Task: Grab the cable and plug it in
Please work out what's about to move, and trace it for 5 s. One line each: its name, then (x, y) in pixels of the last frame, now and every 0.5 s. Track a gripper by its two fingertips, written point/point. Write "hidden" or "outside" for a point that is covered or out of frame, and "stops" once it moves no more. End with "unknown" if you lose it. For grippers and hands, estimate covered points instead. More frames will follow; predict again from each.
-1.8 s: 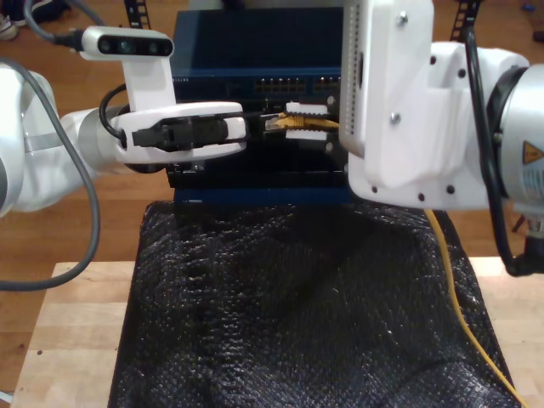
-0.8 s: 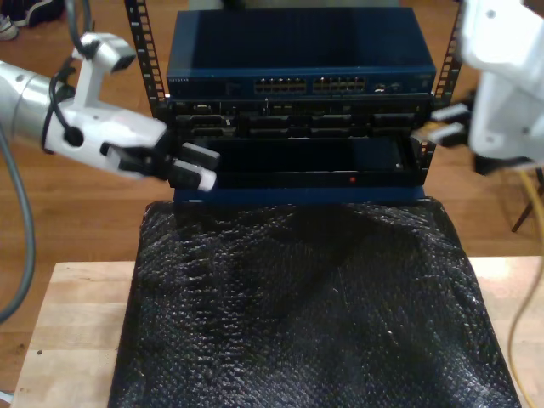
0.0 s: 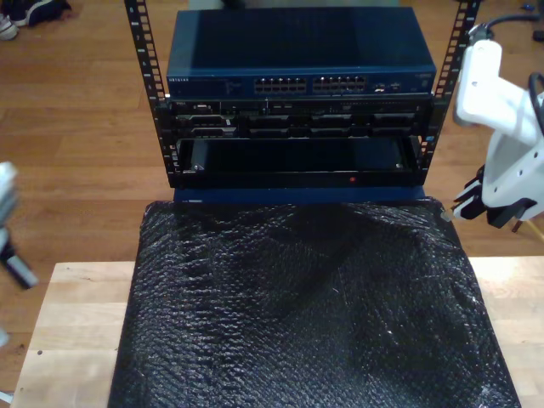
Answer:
yellow ethernet cable: (503, 218) (502, 223) (502, 218) (513, 208) (507, 231) (464, 242) (460, 244) (460, 250) (463, 249) (462, 240) (463, 243)
robot's left gripper: (32, 281)/(7, 329) outside outside outside outside outside stops
robot's right gripper: (472, 214)/(473, 206) (466, 224)/(467, 217) (465, 217)/(466, 210) (460, 188)/(461, 181) (434, 158)/(436, 151) (373, 135)/(375, 128) (364, 129)/(365, 121) (373, 150)/(373, 143) (372, 154)/(372, 147) (371, 127)/(371, 120) (376, 120)/(377, 113)

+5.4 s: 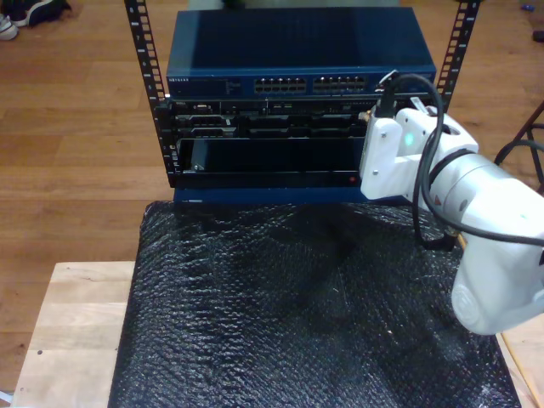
yellow ethernet cable: (465, 248) (468, 250) (462, 250) (456, 238) (450, 238) (449, 238) (447, 238) (445, 238) stops
robot's right gripper: (382, 125)/(383, 118) (389, 124)/(391, 118) (388, 122)/(390, 116) (391, 101)/(392, 96) (384, 99)/(385, 94) (376, 101)/(377, 96) (372, 96)/(373, 91) (370, 97)/(371, 92) (368, 95)/(369, 90) stops

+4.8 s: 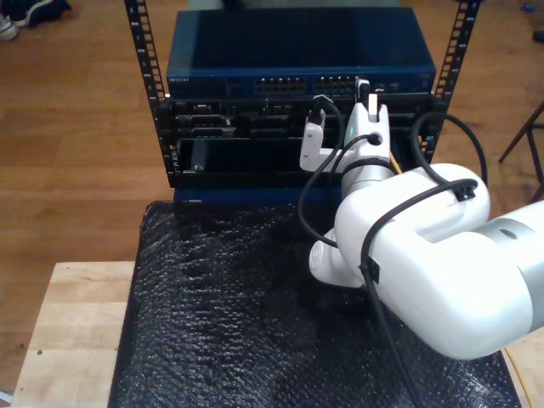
yellow ethernet cable: (442, 238) (443, 238) (443, 238) (443, 238) (442, 238) (442, 237) (442, 236) (441, 234) (443, 233) (445, 232) (448, 226)
robot's right gripper: (365, 95)/(366, 90) (367, 95)/(368, 90) (366, 94)/(367, 89) (366, 93)/(367, 88) (365, 94)/(366, 89) (364, 94)/(365, 90) (364, 95)/(365, 91) (362, 88)/(364, 83) (366, 96)/(371, 75) (376, 137)/(383, 99) (419, 190)/(426, 139)

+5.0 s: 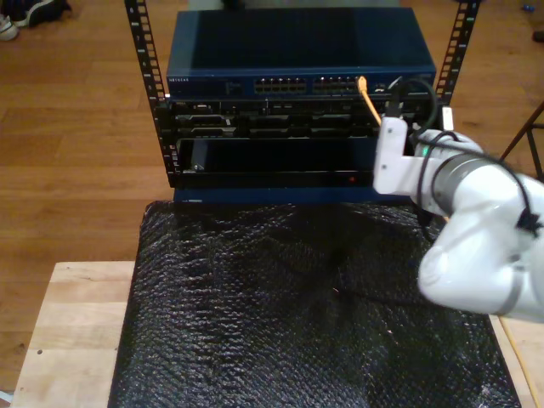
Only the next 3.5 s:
robot's right gripper: (417, 186)/(424, 135) (481, 200)/(480, 145) outside outside outside outside outside outside

